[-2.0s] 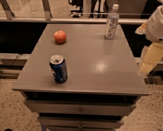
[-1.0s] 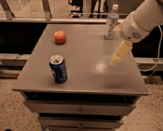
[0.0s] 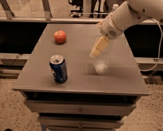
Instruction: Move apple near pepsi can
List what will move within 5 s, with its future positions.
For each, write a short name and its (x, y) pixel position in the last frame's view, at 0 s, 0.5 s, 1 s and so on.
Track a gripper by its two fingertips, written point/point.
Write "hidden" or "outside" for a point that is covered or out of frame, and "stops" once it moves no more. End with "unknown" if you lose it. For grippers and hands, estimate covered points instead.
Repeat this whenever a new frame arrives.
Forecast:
red apple: (60, 37) (60, 37) (60, 37) (60, 37) (60, 37) (62, 38) (64, 39) (76, 40) (86, 42) (89, 39) (86, 34)
robot gripper with yellow fingers: (92, 56)/(97, 25) (78, 48)/(84, 22) (66, 42)/(75, 20) (62, 43)/(72, 23) (58, 43)/(69, 26) (60, 41)/(68, 29) (62, 39)/(66, 31) (72, 35)/(75, 29) (83, 32)/(85, 29) (85, 34)/(88, 30) (87, 36)/(90, 31)

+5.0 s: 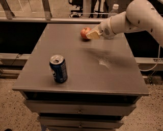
red apple: (86, 34) (86, 35) (88, 32) (88, 31) (84, 33) (80, 35) (79, 34) (83, 32) (81, 33) (82, 33) (85, 32)
robot gripper with yellow fingers: (87, 36)/(90, 31) (82, 41)/(92, 27) (80, 41)/(95, 22) (79, 42)/(93, 23) (80, 42)/(94, 24) (80, 41)/(95, 24) (78, 40)/(93, 24) (73, 40)/(87, 24) (72, 39)/(82, 26) (73, 37)/(80, 27) (76, 35)/(83, 26)

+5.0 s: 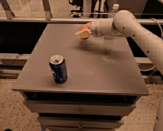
red apple: (85, 32) (90, 36) (92, 43) (92, 50) (89, 55) (84, 59) (81, 62) (80, 64) (80, 63) (79, 62) (78, 62)
robot gripper with yellow fingers: (76, 35)/(83, 26) (81, 38)/(88, 28) (83, 44)/(90, 35) (83, 51)/(90, 42) (80, 57)/(86, 46) (75, 62)/(80, 50) (72, 66)/(76, 54) (73, 69)/(76, 56) (72, 70)/(76, 55) (77, 76)/(82, 51) (78, 76)/(83, 51)

